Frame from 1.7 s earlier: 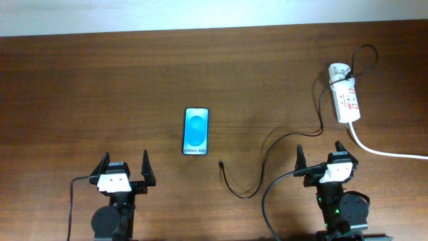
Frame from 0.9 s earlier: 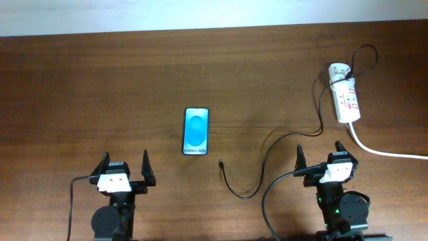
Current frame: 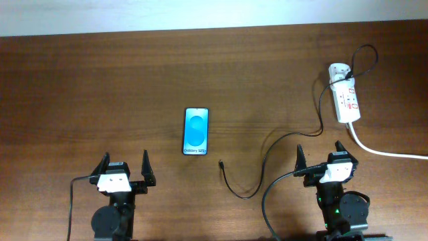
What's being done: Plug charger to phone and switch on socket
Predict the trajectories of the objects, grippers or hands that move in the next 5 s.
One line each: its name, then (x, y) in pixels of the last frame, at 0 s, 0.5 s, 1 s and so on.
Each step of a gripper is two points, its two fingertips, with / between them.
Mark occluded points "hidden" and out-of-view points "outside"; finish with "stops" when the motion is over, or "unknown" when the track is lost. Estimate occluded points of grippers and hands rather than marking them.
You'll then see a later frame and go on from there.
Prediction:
robot's left gripper: (108, 155)/(144, 152) (108, 155)/(144, 152) (108, 155)/(144, 152) (106, 154)/(142, 150) (98, 146)/(137, 143) (103, 84)/(147, 95) (142, 83)/(177, 88) (159, 102)/(191, 105) (155, 104)/(188, 104) (155, 104)/(188, 104) (167, 119)/(197, 116)

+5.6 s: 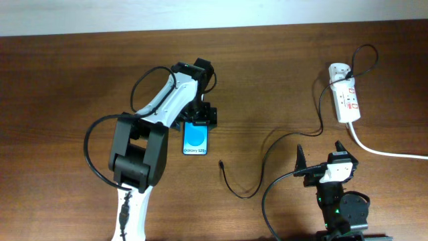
blue-screen smartphone: (196, 131) (196, 131) (196, 131) (196, 131) (195, 131) (194, 131) (193, 131) (192, 131) (197, 130) (200, 128) (202, 116)
robot's left gripper: (181, 129)/(210, 129) (180, 127)/(209, 127) (180, 127)/(209, 127) (184, 132)/(212, 132) (180, 131)/(208, 133) (180, 133)/(208, 134) (181, 133)/(207, 134) (182, 132)/(205, 134) (188, 131)/(210, 131) (194, 134)/(215, 129) (189, 119)/(212, 118)

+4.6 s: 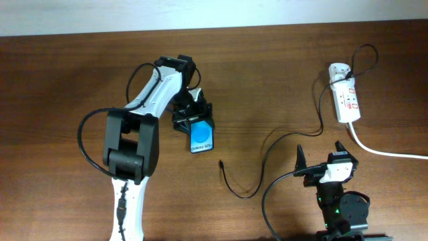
blue-screen smartphone: (201, 128) (202, 112) (201, 106) (202, 106) (202, 105) (208, 98) (215, 90) (217, 74) (215, 70) stops
robot's left gripper: (193, 133)/(214, 128) (191, 115)/(214, 115) (187, 107)/(215, 108) (191, 105)/(214, 106) (191, 106)/(213, 107) (193, 95)/(216, 95) (210, 92)/(224, 77) (216, 79)/(221, 56) (214, 77)/(217, 52) stops

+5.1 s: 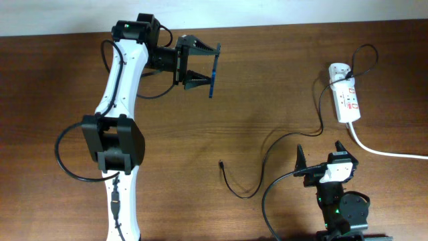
robot's left gripper: (214, 77)/(217, 52) (214, 77)/(217, 52) (214, 76)/(217, 52) (214, 76)/(217, 52) (214, 77)/(217, 53) (214, 78)/(217, 53) (214, 78)/(217, 53) (214, 79)/(217, 52) (214, 81)/(217, 47) (215, 73)/(216, 49) (215, 66)/(215, 57)
robot's right gripper: (300, 146)/(336, 142) (291, 149)/(320, 130) (217, 92)/(256, 84) (200, 76)/(230, 78) (205, 77)/(223, 78) (208, 76)/(220, 77) (210, 76)/(217, 76) (212, 76)/(215, 76) (220, 70)/(220, 70) (218, 72)/(218, 72) (216, 72)/(216, 73)

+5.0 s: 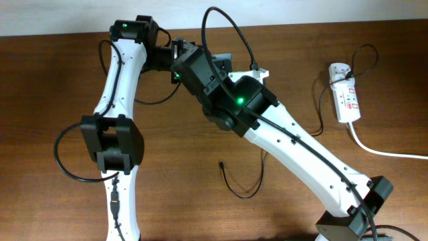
blue-screen smartphone: (217, 69) (217, 69) (216, 65) (191, 64) (151, 72) (152, 72) (152, 72) (152, 72) (152, 72) (156, 66) (168, 47)
black charger cable: (304, 131) (304, 131) (304, 131) (304, 131) (304, 131) (304, 131) (304, 131) (304, 131) (304, 131) (303, 128) (299, 116)
robot's left gripper: (215, 66)/(215, 57) (214, 62)/(214, 60) (214, 61)/(214, 61) (188, 63)/(189, 62) (149, 68)/(149, 68) (149, 69)/(149, 68) (149, 69)/(149, 68) (149, 69)/(149, 68) (149, 69)/(149, 68) (149, 69)/(149, 68) (177, 25)/(177, 25)
robot's right gripper: (216, 72)/(216, 73) (213, 67)/(214, 75) (237, 37)/(259, 72) (264, 110)/(303, 117) (218, 180)/(245, 166) (221, 176)/(236, 168) (221, 166)/(230, 162) (222, 167)/(227, 165) (223, 166)/(226, 165) (225, 167)/(227, 167) (216, 118)/(216, 118)

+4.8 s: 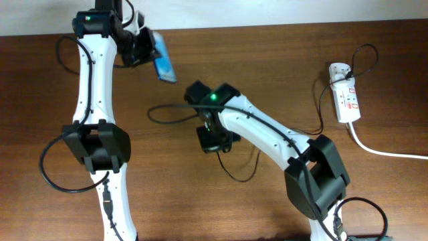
blue-screen smartphone: (163, 57) (176, 33) (182, 13) (170, 3) (151, 21) (150, 27) (150, 29) (150, 29) (150, 29) (158, 16) (168, 11)
black charger cable: (301, 124) (296, 103) (294, 93) (299, 102) (306, 125) (302, 127) (302, 127) (302, 127) (302, 127) (298, 115) (294, 100)
robot's left gripper: (159, 58)/(159, 58) (177, 15)/(177, 15) (181, 3)/(181, 3) outside (150, 20)/(150, 20) (149, 27)/(149, 26) (150, 28)/(150, 28) (150, 28)/(150, 28) (150, 28)/(150, 28) (156, 5)/(156, 5) (166, 1)/(166, 1)
robot's right gripper: (218, 152)/(218, 152) (212, 79)/(212, 79) (195, 61)/(195, 61) (217, 89)/(217, 89) (227, 159)/(234, 157) (215, 160)/(229, 158) (214, 167)/(220, 167) (214, 169)/(220, 168) (215, 170)/(220, 170) (209, 160)/(209, 160) (194, 84)/(194, 84)

